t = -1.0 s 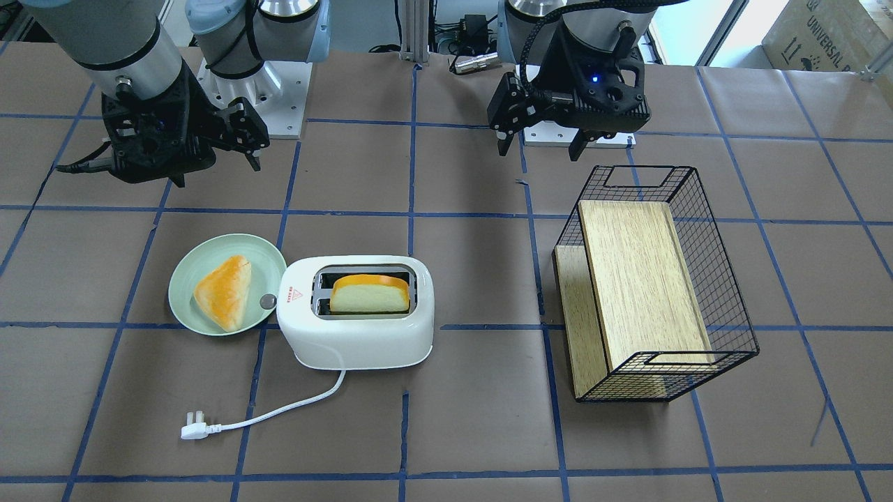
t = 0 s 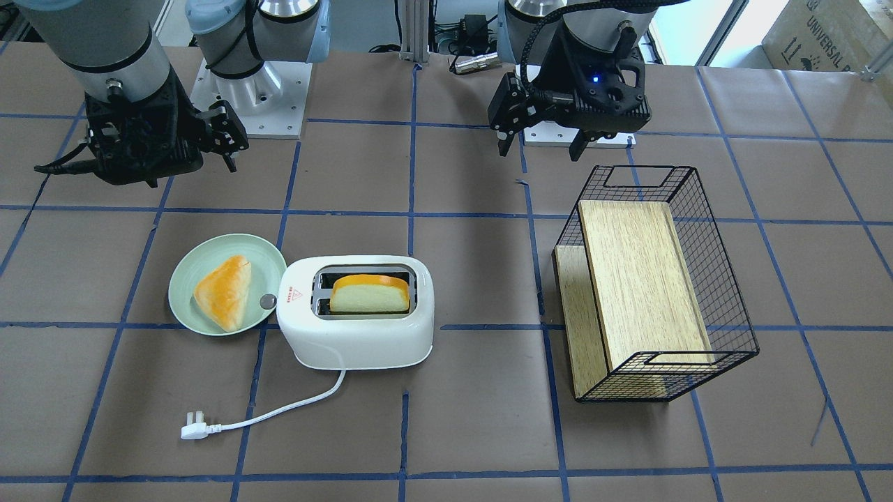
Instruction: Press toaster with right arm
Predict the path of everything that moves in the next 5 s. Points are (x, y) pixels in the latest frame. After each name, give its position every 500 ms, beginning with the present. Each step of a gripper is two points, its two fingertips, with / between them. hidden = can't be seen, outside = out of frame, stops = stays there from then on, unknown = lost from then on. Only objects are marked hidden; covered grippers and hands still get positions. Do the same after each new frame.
left gripper: (154, 185)/(233, 170) (182, 224)/(232, 212) (210, 262)/(231, 254) (229, 283)/(236, 277) (241, 287)/(248, 282) (253, 292)/(260, 287) (258, 297)/(264, 293) (263, 303)/(268, 299) (264, 306)/(270, 302) stops

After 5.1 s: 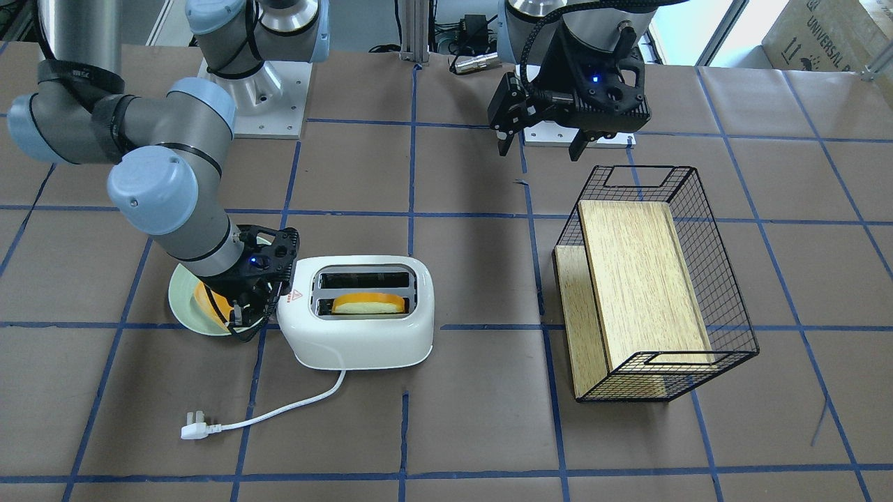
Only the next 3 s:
left gripper: (266, 310)/(272, 305) (249, 304)/(257, 298) (209, 302)/(245, 265) (186, 251)/(238, 223) (162, 201)/(231, 182) (140, 152)/(225, 142) (159, 152)/(240, 144)

